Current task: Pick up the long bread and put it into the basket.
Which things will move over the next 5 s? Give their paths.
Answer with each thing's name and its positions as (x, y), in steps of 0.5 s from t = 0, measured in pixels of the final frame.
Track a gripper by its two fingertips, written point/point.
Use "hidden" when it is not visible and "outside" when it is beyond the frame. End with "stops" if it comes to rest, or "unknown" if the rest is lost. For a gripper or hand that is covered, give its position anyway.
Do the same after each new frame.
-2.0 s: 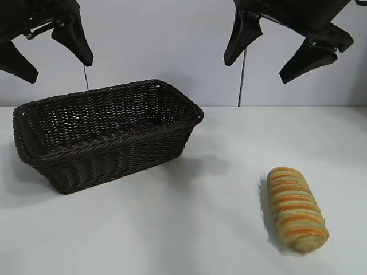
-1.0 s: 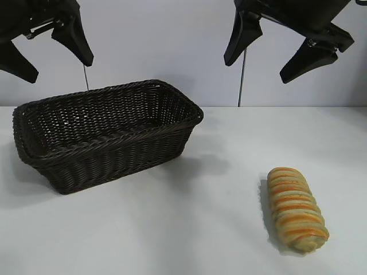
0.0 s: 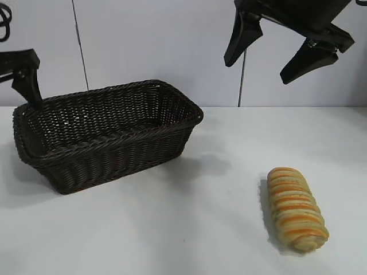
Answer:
dark wicker basket: (107, 135) (107, 135) (112, 139) (136, 143) (159, 146) (165, 148) stops
left gripper: (0, 120)/(39, 108) (9, 163)/(56, 146) (23, 156)/(41, 153) (49, 151)/(65, 148) (76, 146)/(88, 143) (84, 144)/(96, 142) outside outside outside outside outside

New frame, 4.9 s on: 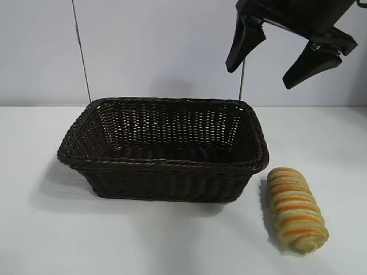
long striped bread: (296, 210) (296, 210) (296, 210) (296, 210) (296, 210) (296, 210) (296, 210) (299, 209) (303, 207) (304, 183) (303, 96)
right gripper: (229, 71)/(287, 88) (230, 72)/(287, 88) (231, 73)/(288, 89) (259, 66)/(322, 77) (289, 89)/(353, 96) (302, 144)/(361, 149) (309, 193)/(366, 193) (304, 206)/(353, 199) (311, 220)/(330, 210) (309, 190)/(328, 181) (308, 100)/(325, 92)

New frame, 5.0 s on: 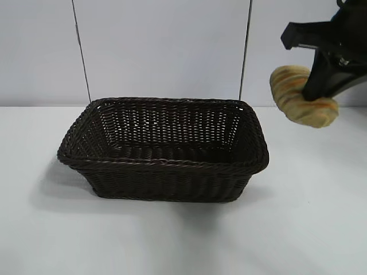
long striped bread: (303, 96) (291, 58) (215, 82) (174, 137) (181, 150) stops
right gripper: (308, 100)/(325, 92) (296, 59)/(313, 52) (224, 87)/(238, 78) (185, 139)/(198, 128) (179, 145)/(200, 129) (175, 88)/(216, 71) (221, 49)/(271, 38) outside outside outside outside

